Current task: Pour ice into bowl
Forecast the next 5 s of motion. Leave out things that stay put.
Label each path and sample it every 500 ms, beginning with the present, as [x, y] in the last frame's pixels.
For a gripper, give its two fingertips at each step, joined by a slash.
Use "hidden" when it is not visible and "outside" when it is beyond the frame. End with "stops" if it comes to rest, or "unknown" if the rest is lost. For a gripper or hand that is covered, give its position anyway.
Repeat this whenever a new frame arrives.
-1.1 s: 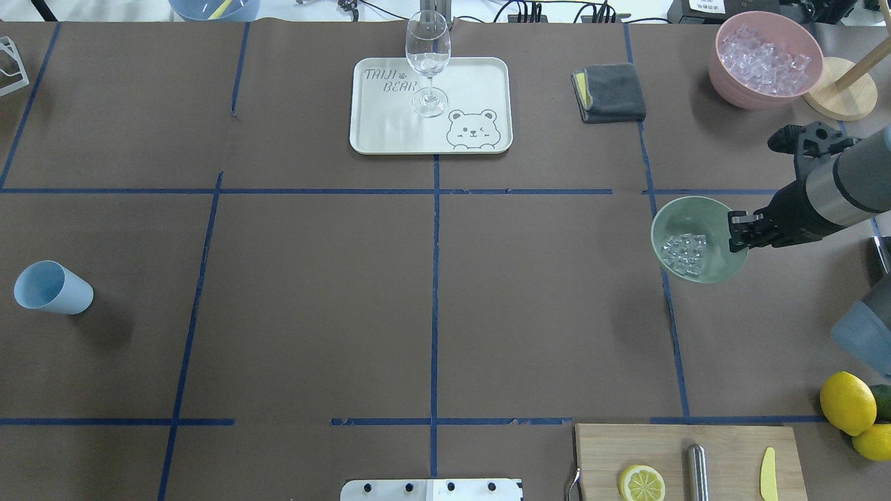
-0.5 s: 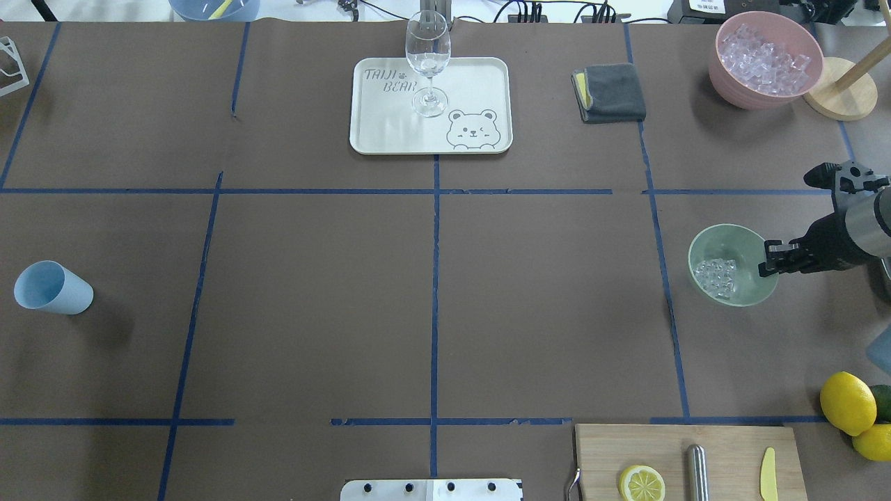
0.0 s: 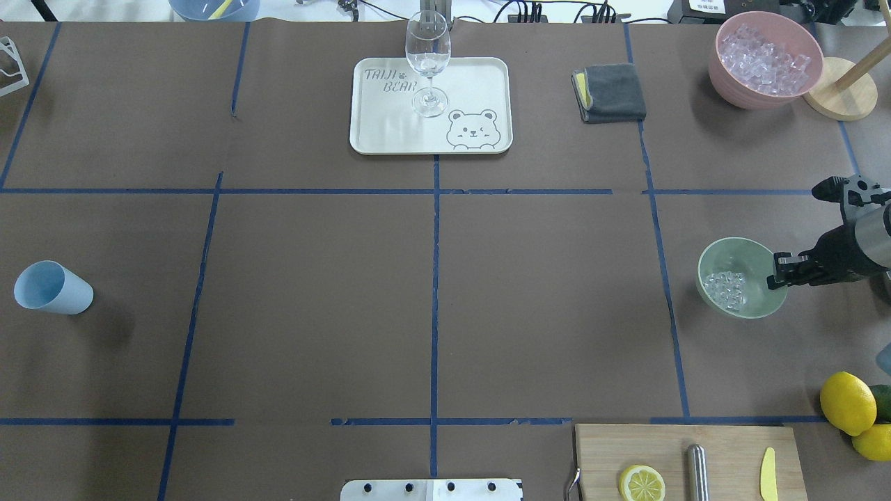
robot's right gripper: [772, 283]/[774, 283] [771, 284]/[773, 285] [762, 287]/[775, 289] [768, 267]/[814, 276] [841, 240]/[889, 248] outside outside outside outside outside outside

